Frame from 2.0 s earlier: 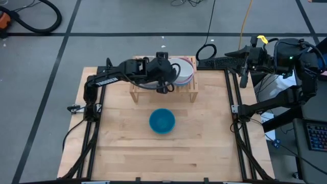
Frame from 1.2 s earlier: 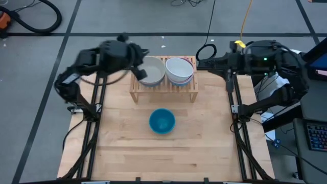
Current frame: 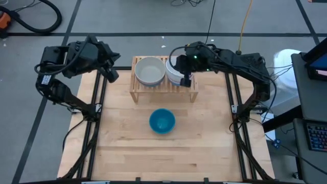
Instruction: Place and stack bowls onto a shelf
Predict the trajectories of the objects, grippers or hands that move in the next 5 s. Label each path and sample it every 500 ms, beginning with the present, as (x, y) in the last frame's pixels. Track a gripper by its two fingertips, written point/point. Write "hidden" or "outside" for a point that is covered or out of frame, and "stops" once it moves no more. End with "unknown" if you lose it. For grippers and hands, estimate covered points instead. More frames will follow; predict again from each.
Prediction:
white bowl: (179, 71) (180, 68) (179, 64) stops
robot's left gripper: (120, 55)/(120, 56) (119, 56)/(119, 57) (119, 56)/(119, 57) (119, 56)/(119, 57) (119, 56)/(119, 58) (119, 56)/(119, 58) (119, 56)/(119, 58) (121, 59)/(122, 61) (135, 88)/(135, 89) (142, 102)/(143, 103) (147, 111)/(147, 111)
robot's right gripper: (174, 67)/(174, 67) (169, 74)/(169, 74) (175, 68)/(175, 68) (178, 65)/(178, 65) (176, 51)/(176, 51) (170, 49)/(170, 49) (171, 50)/(171, 50) (186, 60)/(186, 60) (199, 60)/(199, 60) (204, 61)/(204, 61) (204, 62)/(204, 61)

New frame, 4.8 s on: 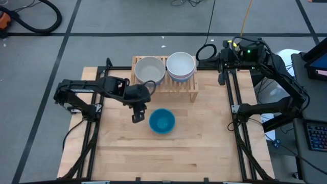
teal bowl: (162, 121) (162, 121) (162, 121) (162, 121) (162, 121) (162, 121) (162, 121) (163, 120) (160, 120) (147, 116) (138, 101)
robot's left gripper: (146, 108)/(146, 109) (149, 113)/(149, 114) (149, 122)/(148, 124) (148, 127)/(148, 128) (154, 128)/(153, 130) (154, 131)/(153, 133) (157, 131)/(156, 133) (158, 131)/(158, 132) (158, 131)/(157, 132) (150, 129)/(150, 130) (129, 112)/(129, 113)
robot's right gripper: (204, 61)/(204, 61) (204, 61)/(204, 61) (204, 61)/(204, 61) (204, 62)/(204, 62) (204, 62)/(204, 62) (207, 61)/(207, 61) (211, 60)/(211, 60) stops

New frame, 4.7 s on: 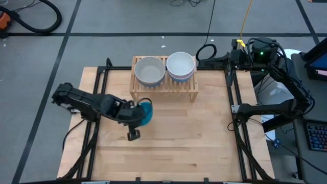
teal bowl: (141, 113) (136, 92) (132, 71) (131, 55) (138, 62) (146, 68) (151, 72) stops
robot's left gripper: (142, 124)/(142, 125) (124, 104)/(124, 104) (123, 81)/(123, 82) (135, 67)/(135, 68) (143, 79)/(143, 79) (145, 74)/(145, 78) (146, 73)/(146, 77) (146, 71)/(146, 74) (148, 73)/(149, 76) (149, 74)/(149, 77) (151, 76)/(151, 79)

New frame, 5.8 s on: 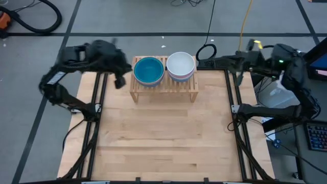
robot's left gripper: (133, 67)/(133, 71) (102, 62)/(103, 66) (81, 66)/(82, 70) (67, 69)/(68, 73) (58, 76)/(58, 80) (61, 81)/(61, 84) (61, 89)/(61, 92) (65, 92)/(65, 96) (80, 92)/(81, 95) (98, 89)/(98, 92) (111, 87)/(112, 90)
robot's right gripper: (222, 56)/(222, 56) (240, 58)/(240, 58) (259, 61)/(259, 61) (264, 72)/(264, 72) (263, 78)/(263, 78) (257, 81)/(257, 81) (247, 80)/(247, 80) (232, 80)/(232, 80) (224, 81)/(224, 81) (218, 83)/(218, 83) (218, 83)/(218, 83)

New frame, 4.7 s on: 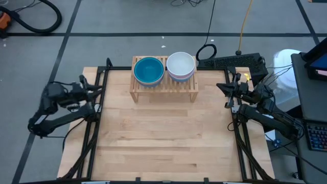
robot's left gripper: (105, 87)/(105, 90) (115, 86)/(116, 89) (120, 87)/(121, 90) (123, 87)/(124, 90) (124, 89)/(125, 92) (126, 93)/(126, 95) stops
robot's right gripper: (218, 83)/(218, 83) (218, 83)/(218, 83) (214, 86)/(214, 86) (214, 86)/(214, 86) (214, 86)/(214, 86) (212, 87)/(212, 87) (210, 90)/(210, 90) stops

